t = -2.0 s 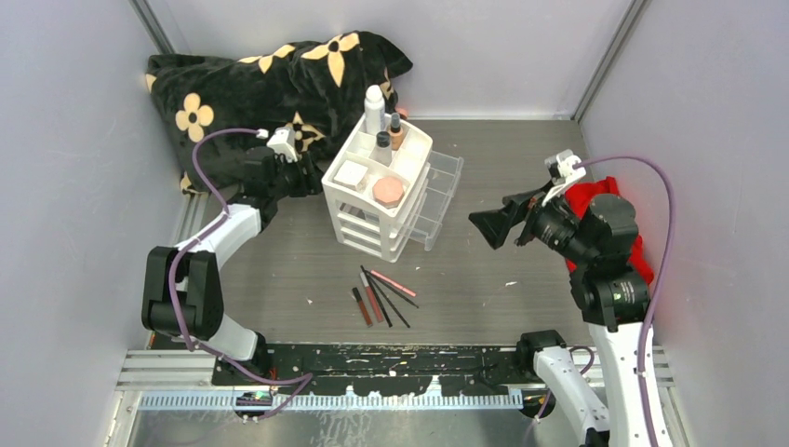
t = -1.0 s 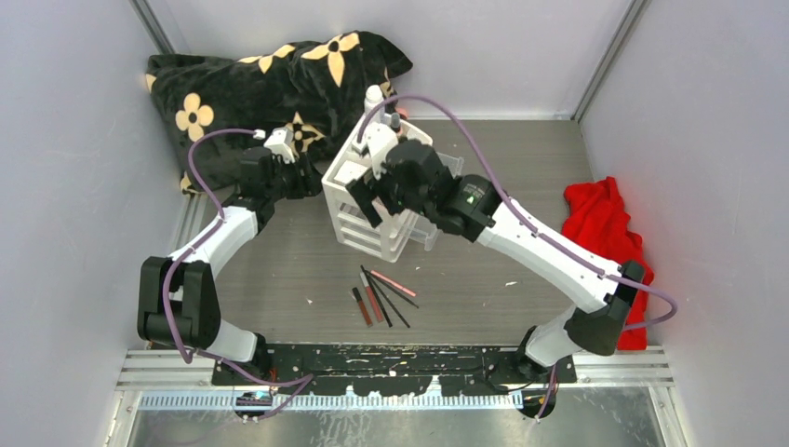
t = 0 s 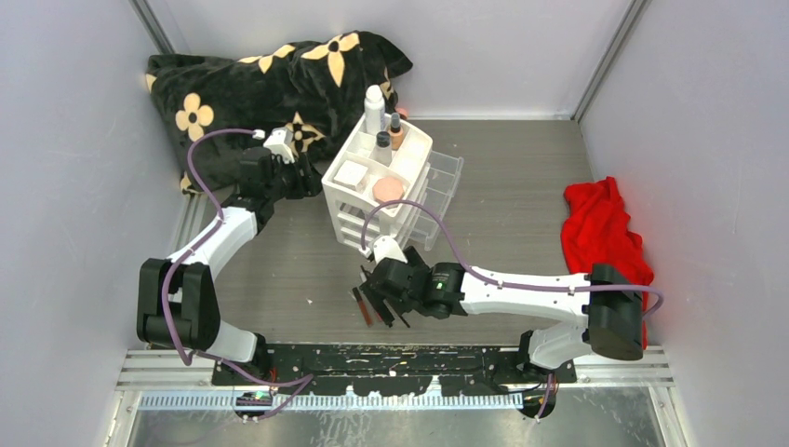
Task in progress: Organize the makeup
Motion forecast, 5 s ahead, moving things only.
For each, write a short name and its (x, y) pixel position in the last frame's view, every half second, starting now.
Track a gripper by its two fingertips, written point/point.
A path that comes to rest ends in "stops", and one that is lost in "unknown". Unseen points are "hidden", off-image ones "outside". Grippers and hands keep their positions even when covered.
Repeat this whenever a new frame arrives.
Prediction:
red lip gloss with black cap: (361, 306) (361, 306) (361, 306) (361, 306) (362, 306) (374, 281) (405, 213) hidden hidden hidden (439, 200)
robot's right gripper: (383, 305)/(413, 281) (385, 300)/(394, 293) (371, 294)/(379, 287) (355, 302)/(362, 295) (355, 310)/(362, 303) (360, 307)/(361, 306) (387, 225)/(390, 223) (427, 177)/(430, 177) (423, 179)/(444, 178) (379, 242)/(393, 234) (369, 299)/(380, 289)

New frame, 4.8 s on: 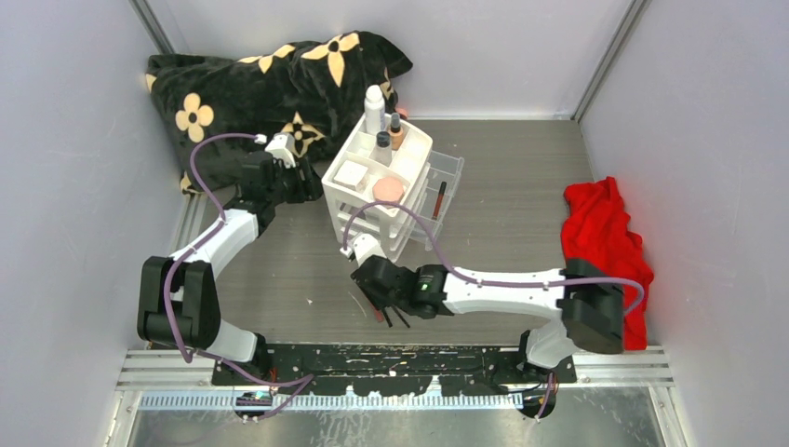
red lip gloss with silver cap: (371, 296) hidden (371, 296) (384, 267) (402, 229) (419, 191) (423, 197) hidden hidden hidden hidden
robot's right gripper: (370, 290)/(380, 280) (365, 308)/(375, 298) (367, 307)/(377, 298) (365, 302)/(367, 300) (370, 254)/(373, 252) (425, 192)/(430, 191) (428, 190)/(439, 189) (416, 201)/(437, 195) (400, 285)/(415, 272) (404, 285)/(418, 274) (403, 293)/(415, 283)

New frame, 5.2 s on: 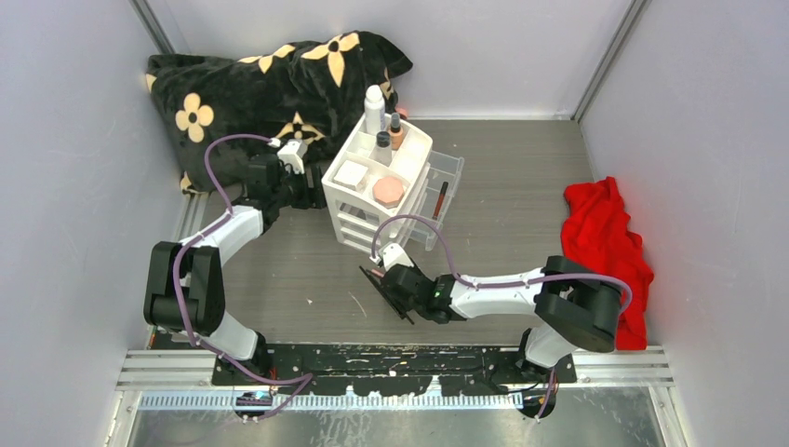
pink lip pencil: (393, 283) (393, 283) (395, 278) (401, 262) hidden hidden (399, 263) (400, 266) (398, 273) (394, 241) (405, 186)
robot's right gripper: (402, 292)/(414, 282) (401, 289)/(413, 279) (405, 284)/(417, 275) (402, 281)/(414, 273) (397, 273)/(412, 262) (396, 277)/(409, 259) (399, 262)/(408, 247) (395, 272)/(402, 259) (403, 272)/(404, 272) (385, 253)/(385, 252) (409, 182)/(410, 182)

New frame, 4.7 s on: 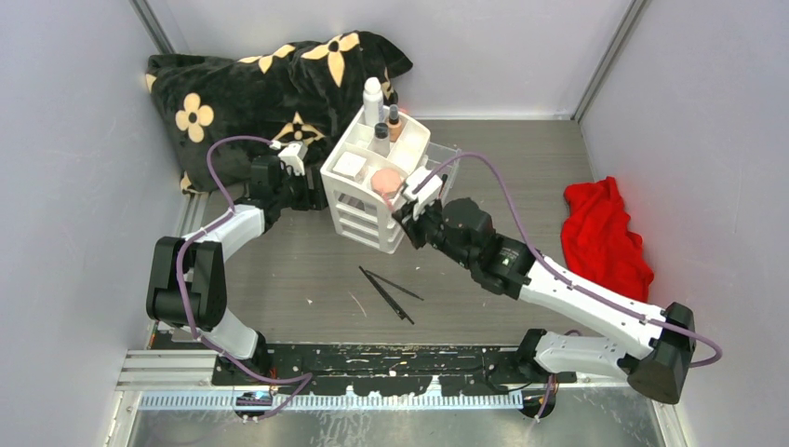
clear plastic drawer: (432, 190) (432, 190) (432, 190) (431, 190) (427, 190) (418, 190) (411, 190) hidden hidden hidden hidden
pink lip pencil: (393, 209) (416, 166) (422, 197) (422, 198) (423, 198) hidden hidden hidden hidden hidden hidden
robot's right gripper: (395, 212)/(396, 212) (418, 168)/(419, 168) (428, 170)/(448, 168) (469, 178)/(469, 178) (443, 182)/(444, 182) (421, 169)/(421, 169) (430, 181)/(450, 178) (452, 207)/(480, 209) (435, 190)/(446, 193) (427, 190)/(433, 195) (410, 189)/(415, 193)

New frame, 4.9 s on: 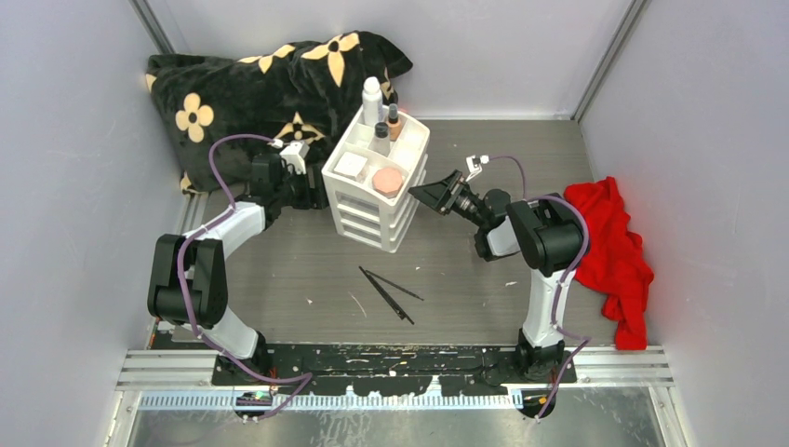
robot's right gripper: (410, 189)/(415, 193) (408, 184)/(413, 190) (410, 192)/(417, 200) (421, 187)/(427, 195) (420, 180)/(424, 190) (409, 175)/(412, 185) (407, 172)/(410, 182) (415, 182)/(419, 193) (415, 178)/(418, 189) (408, 181)/(411, 193) (409, 183)/(411, 194)

